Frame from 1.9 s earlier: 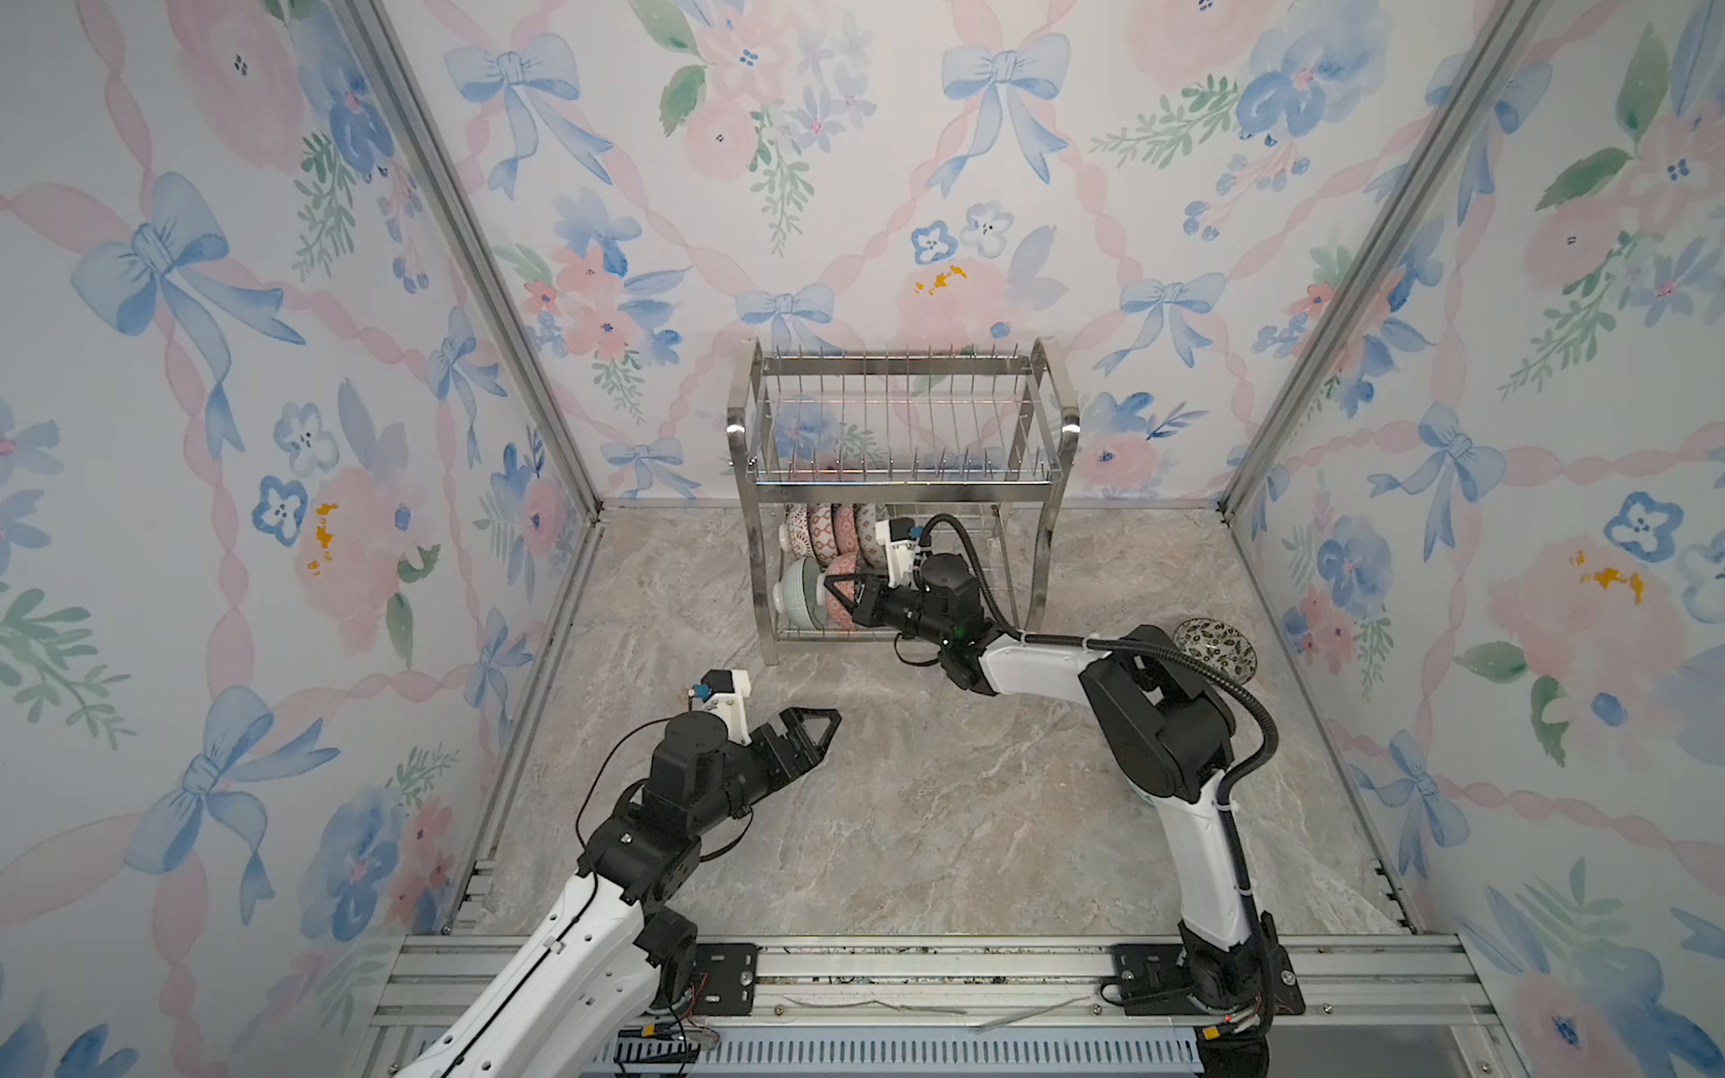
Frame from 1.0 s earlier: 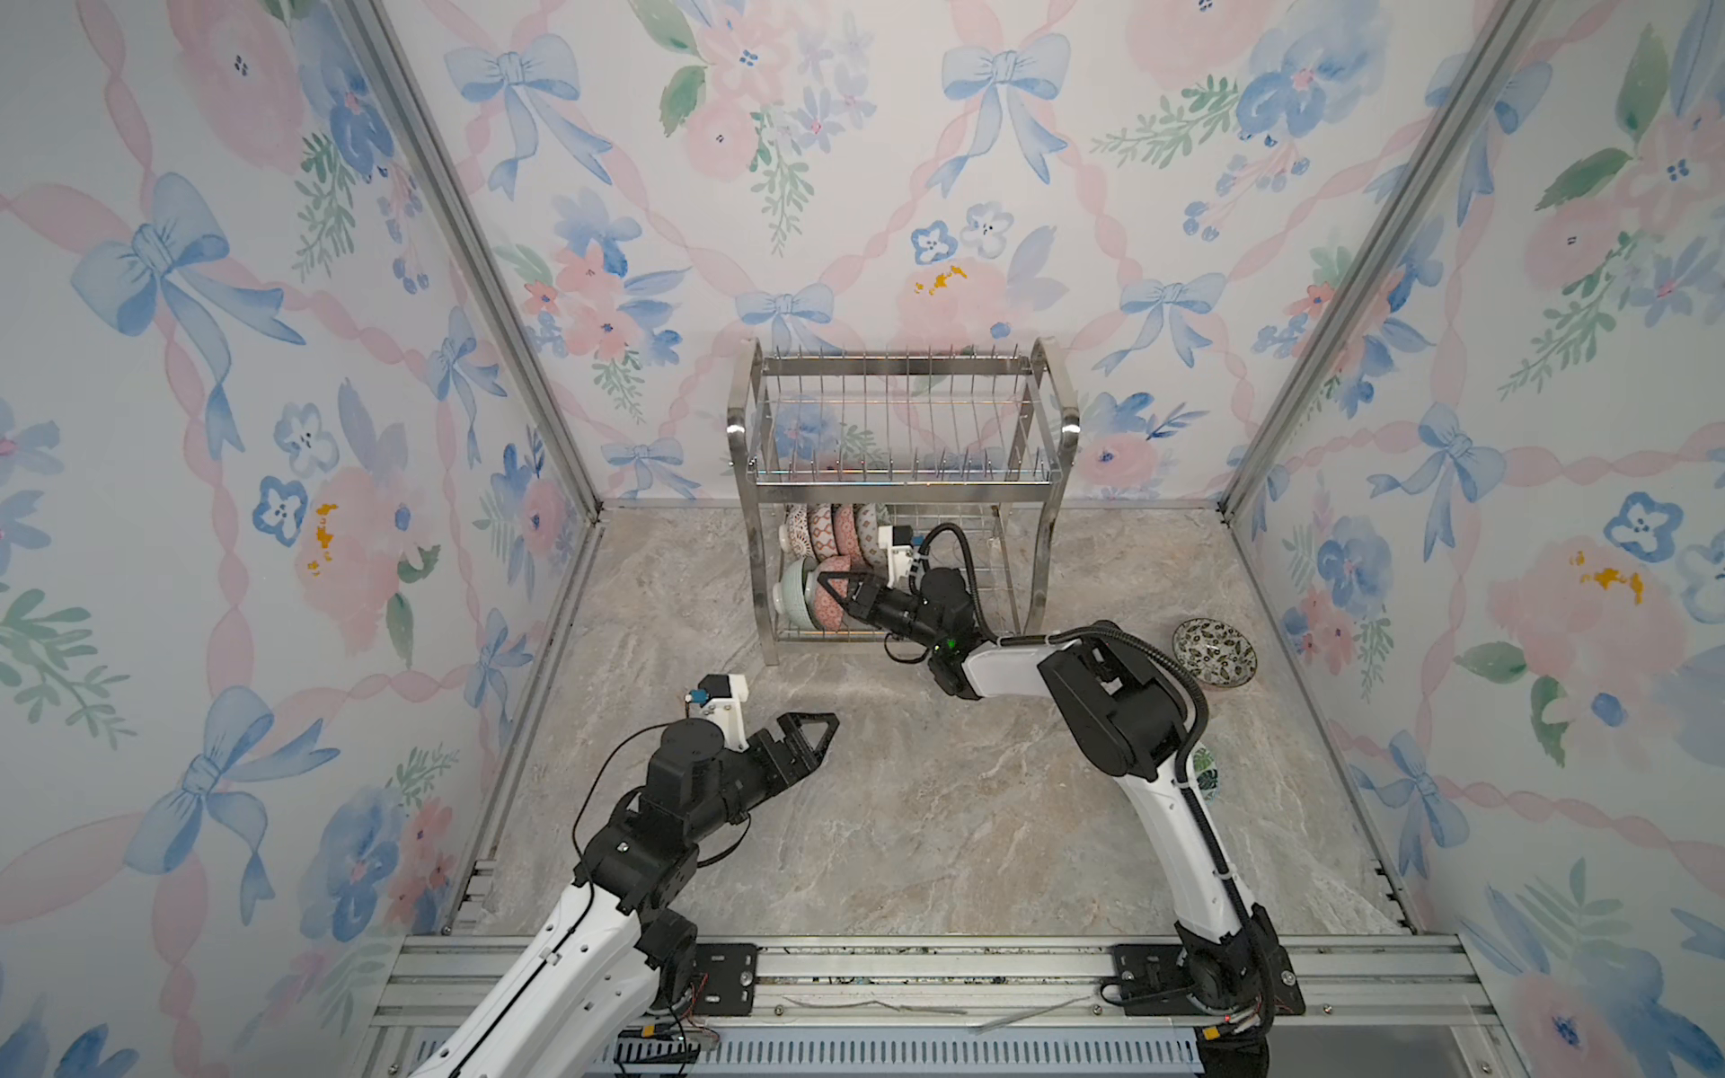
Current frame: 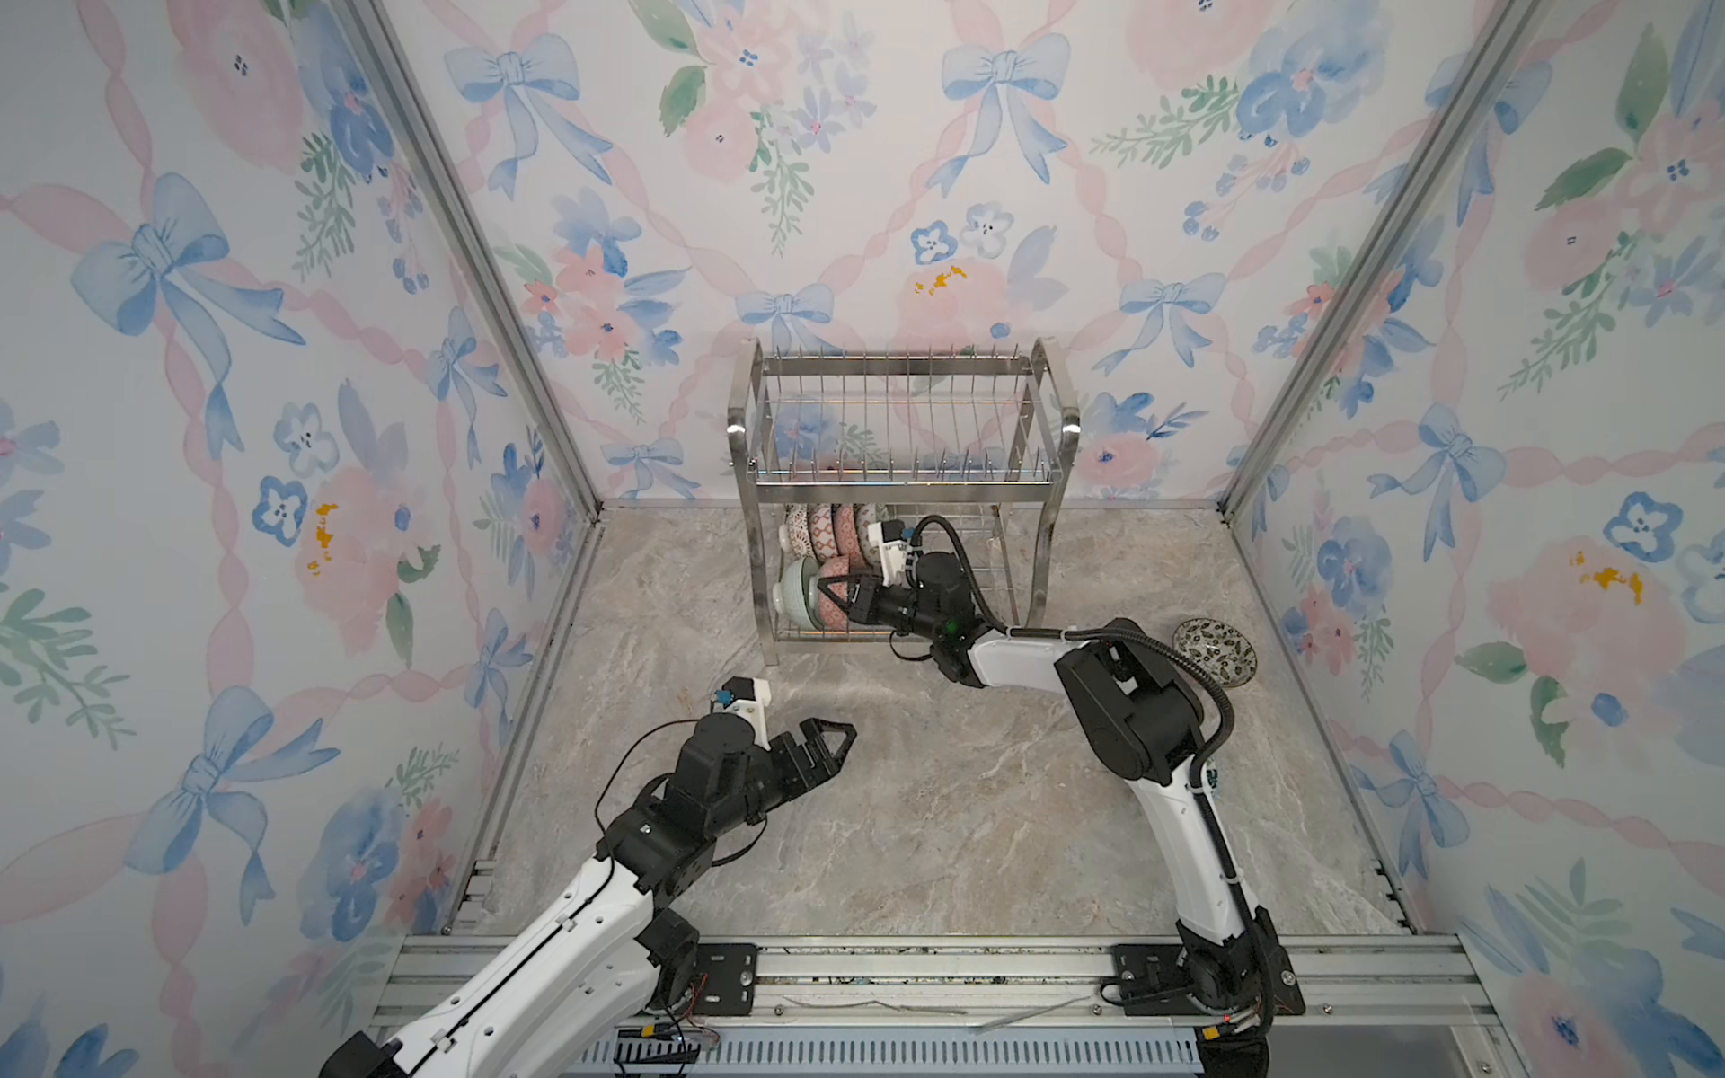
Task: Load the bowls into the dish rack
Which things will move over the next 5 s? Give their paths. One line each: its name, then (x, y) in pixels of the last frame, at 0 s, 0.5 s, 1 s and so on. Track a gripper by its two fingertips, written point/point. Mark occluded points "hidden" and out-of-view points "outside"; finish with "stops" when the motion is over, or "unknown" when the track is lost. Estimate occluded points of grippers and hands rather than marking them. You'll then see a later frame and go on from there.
green leaf-patterned bowl: (1170, 773) (1170, 773) hidden hidden (1170, 773) hidden (1170, 773) (1170, 773) (1160, 763) (1109, 735) (1017, 692)
robot's left gripper: (808, 758)/(853, 731) (809, 756)/(855, 729) (811, 754)/(856, 726) (817, 737)/(863, 712) (834, 724)/(881, 707) (877, 720)/(924, 714) (909, 728)/(959, 729) (912, 728)/(962, 730) (912, 728)/(962, 728) (907, 731)/(960, 718) (863, 724)/(915, 709)
robot's right gripper: (822, 583)/(825, 583) (823, 588)/(831, 589) (827, 587)/(839, 587) (865, 601)/(884, 600) (946, 654)/(983, 645) (1042, 712)/(1112, 713) (1102, 742)/(1174, 763) (1093, 739)/(1147, 756) (1103, 735)/(1118, 740) (1078, 711)/(1083, 713) (1003, 702)/(1006, 702)

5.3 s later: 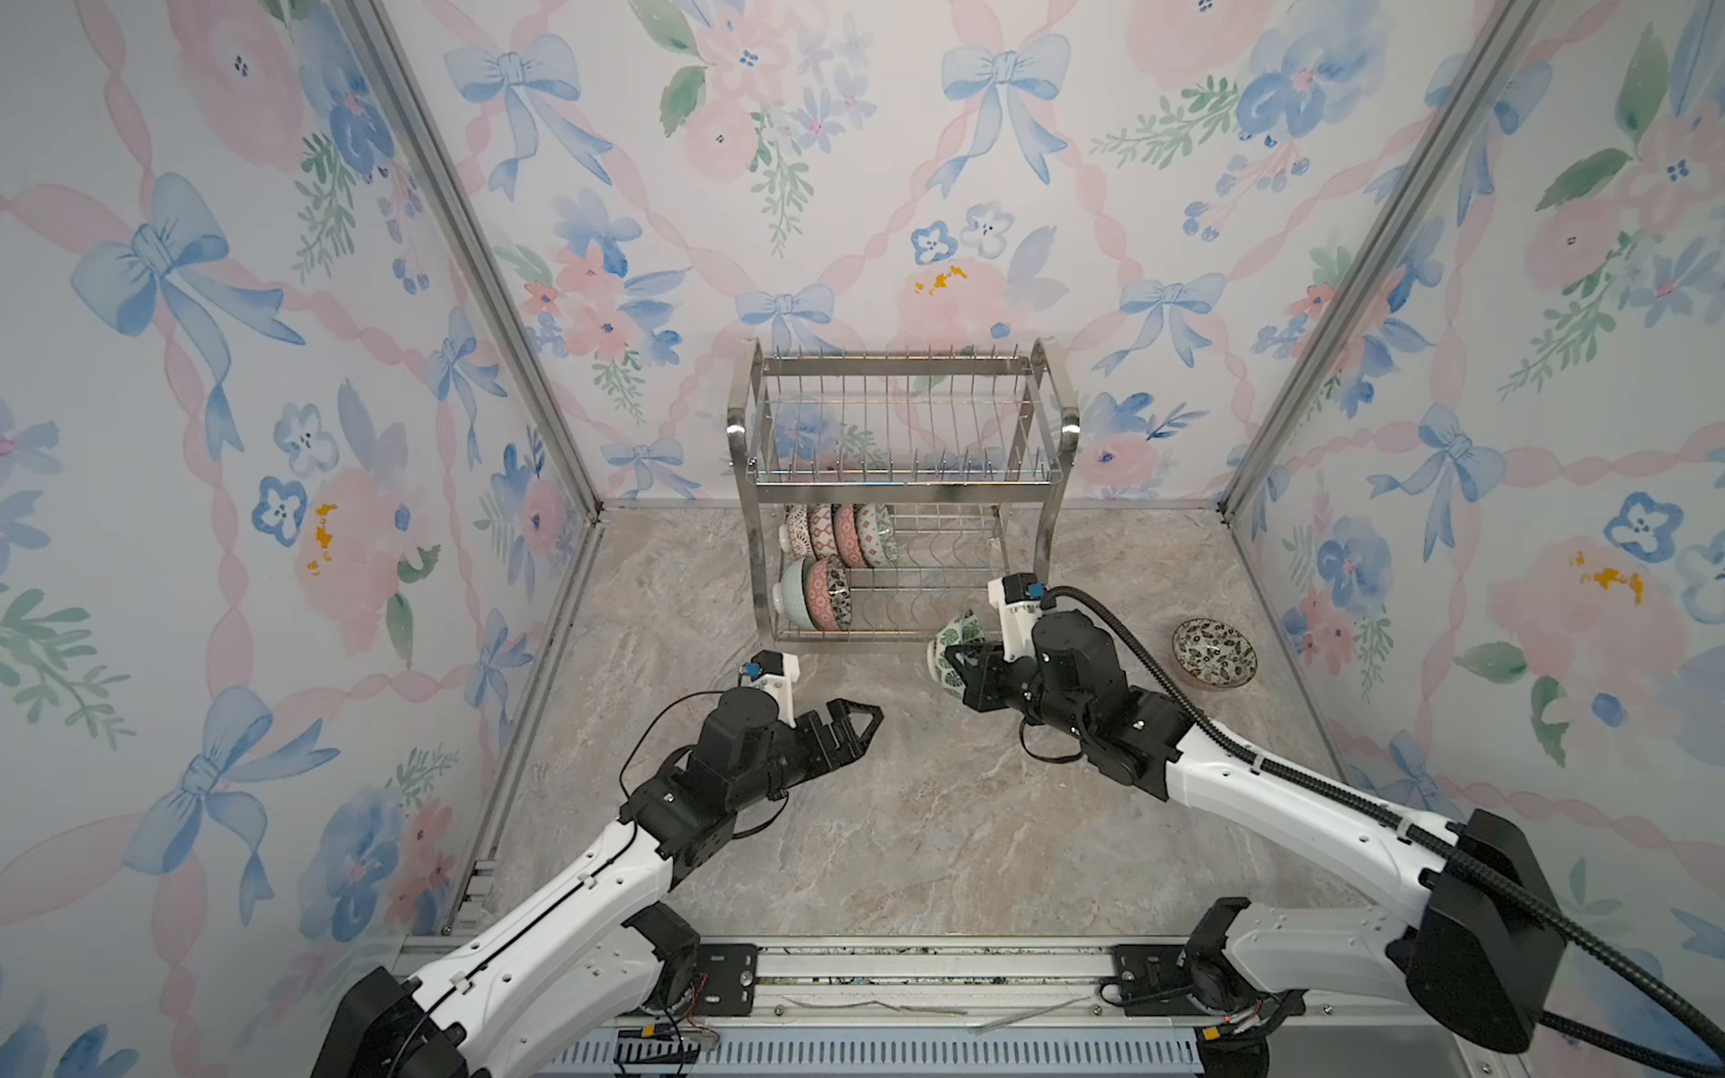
green leaf-patterned bowl: (962, 655) (892, 623) (876, 600) (865, 589) (856, 588) stops
robot's left gripper: (834, 735)/(881, 714) (826, 737)/(871, 715) (814, 735)/(859, 711) (812, 734)/(858, 708) (810, 730)/(856, 703) (806, 724)/(853, 697) (804, 720)/(851, 695) (798, 714)/(844, 690) (816, 701)/(860, 680) (898, 691)/(950, 687) (989, 674)/(1047, 681)
robot's right gripper: (948, 653)/(950, 652) (880, 625)/(882, 625) (868, 597)/(870, 597) (866, 575)/(867, 575) (855, 572)/(856, 573) (854, 580)/(856, 581) (852, 582)/(860, 584) (859, 588)/(871, 589) (951, 643)/(986, 639) (1094, 661)/(1160, 677) (1150, 623)/(1213, 651)

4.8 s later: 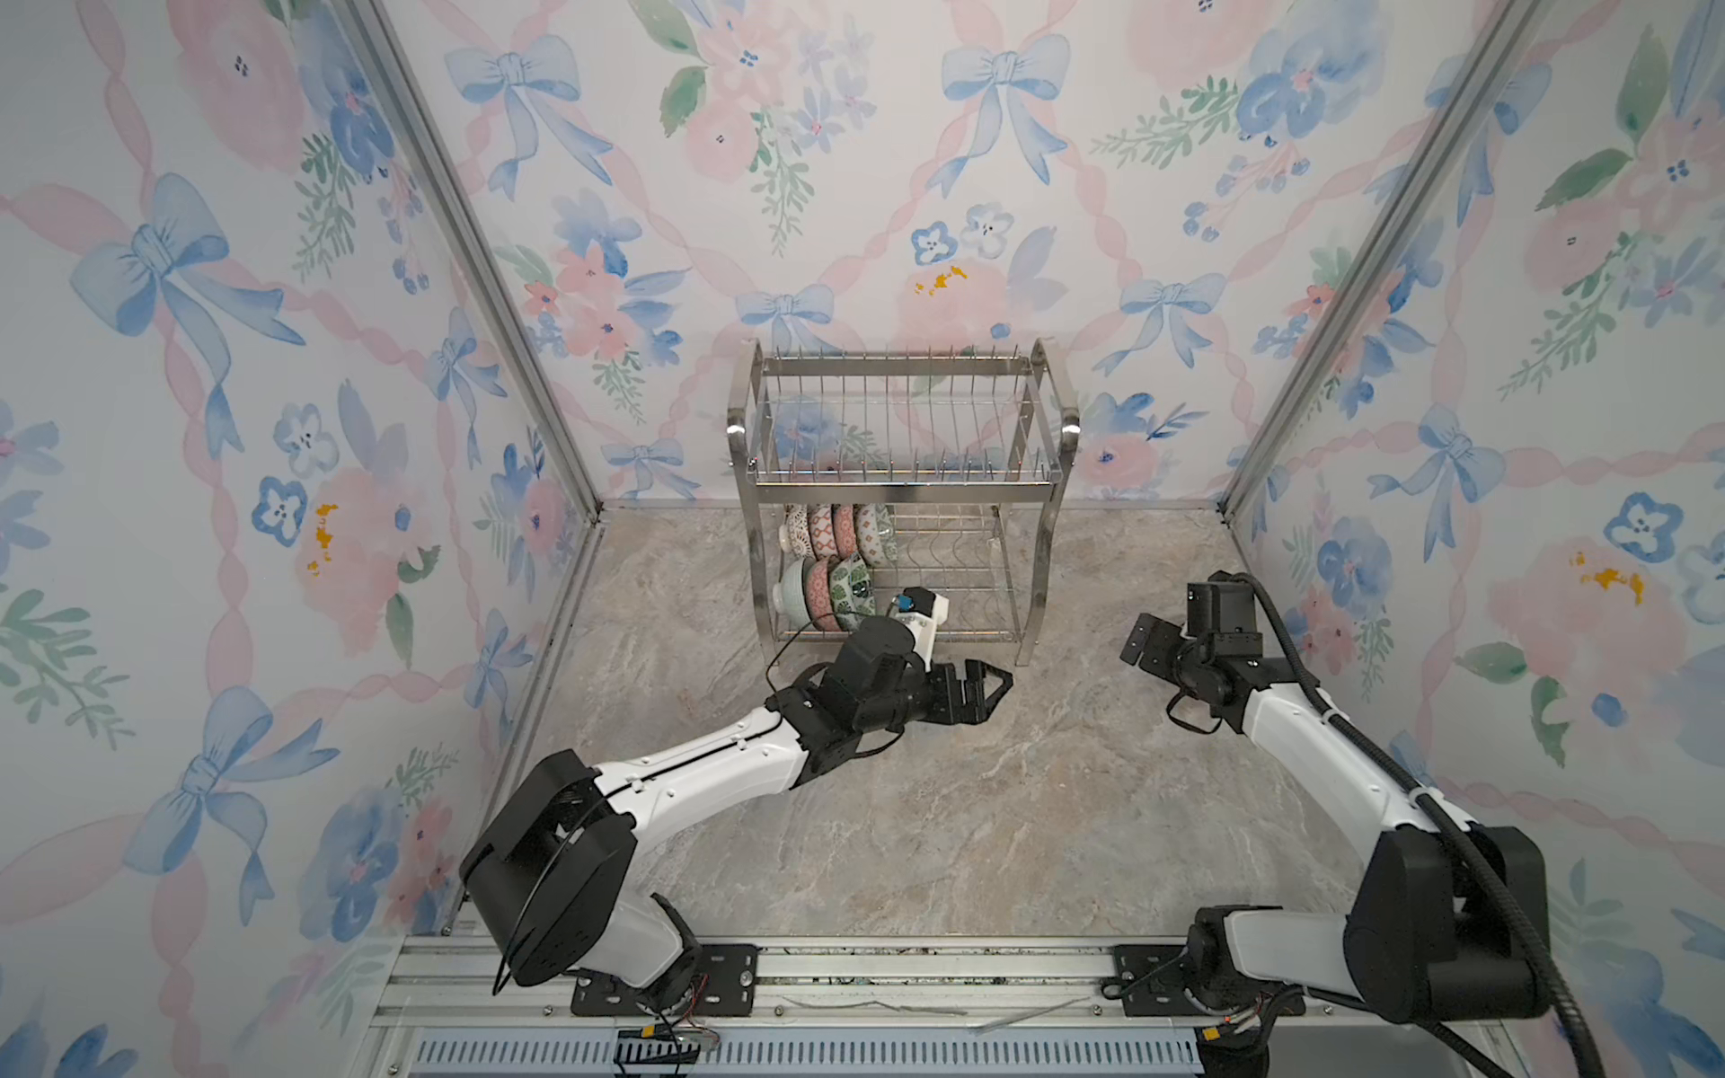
pink bowl with black floral interior: hidden (1213, 649) (1215, 651) (1206, 658) (1189, 666) hidden hidden (1024, 654) (954, 614) (916, 598) (896, 592)
robot's left gripper: (954, 676)/(1010, 680) (1023, 676)/(1082, 686) (1023, 665)/(1085, 676) (1012, 665)/(1075, 676) (967, 667)/(1032, 677) (905, 675)/(967, 681) (882, 678)/(944, 680) (855, 673)/(919, 663) (829, 666)/(894, 648) (820, 675)/(885, 656) (816, 678)/(881, 658)
robot's right gripper: (1135, 638)/(1199, 666) (1158, 625)/(1217, 649) (1165, 638)/(1196, 650) (1181, 633)/(1186, 636) (1133, 646)/(1138, 647) (1098, 668)/(1104, 669) (1043, 696)/(1048, 695) (982, 669)/(986, 668) (921, 618)/(925, 617) (888, 602)/(891, 601) (874, 581)/(877, 581)

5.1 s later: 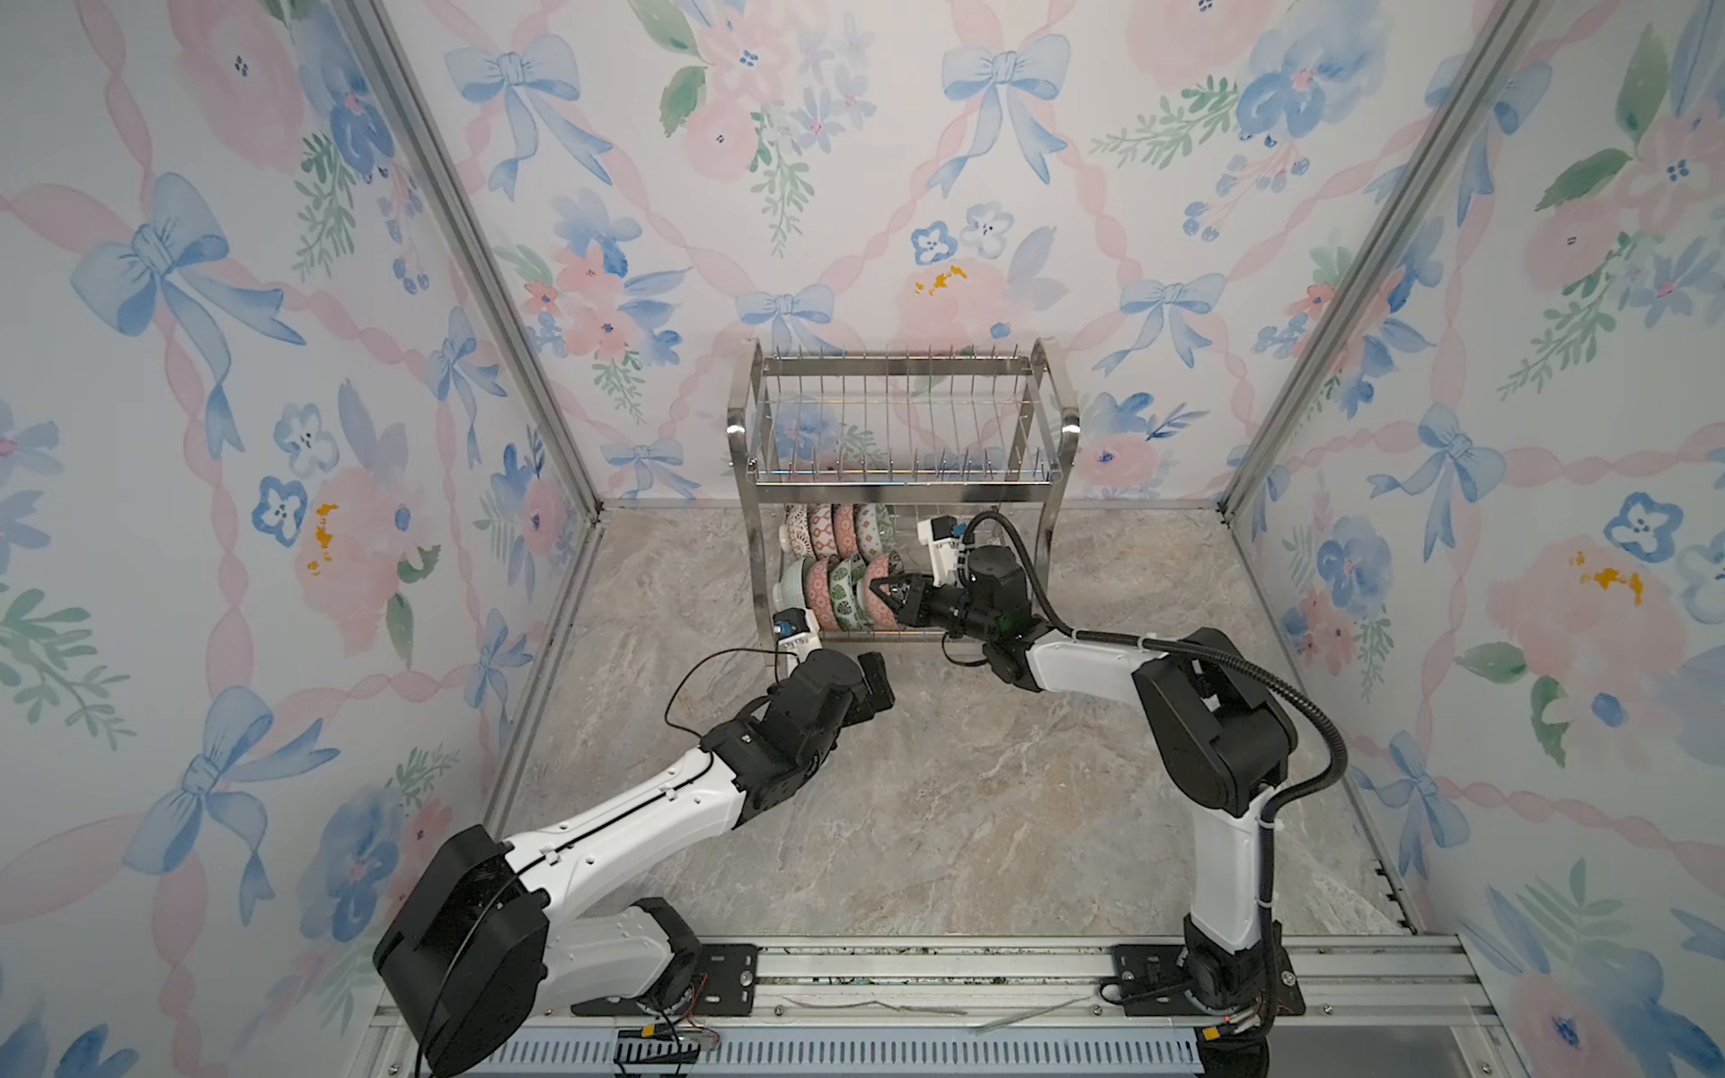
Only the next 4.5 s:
robot's left gripper: (816, 678)/(881, 658) (813, 677)/(877, 656) (805, 674)/(870, 651) (803, 676)/(868, 653) (789, 672)/(857, 652) (640, 683)/(712, 654) (612, 692)/(681, 667) (654, 664)/(722, 656) stops
robot's right gripper: (872, 583)/(874, 583) (862, 580)/(864, 581) (859, 581)/(861, 582) (864, 585)/(866, 586) (867, 591)/(886, 591) (910, 587)/(954, 577) (1100, 610)/(1170, 623) (1141, 665)/(1213, 675) (1130, 640)/(1198, 650) (1127, 643)/(1195, 653)

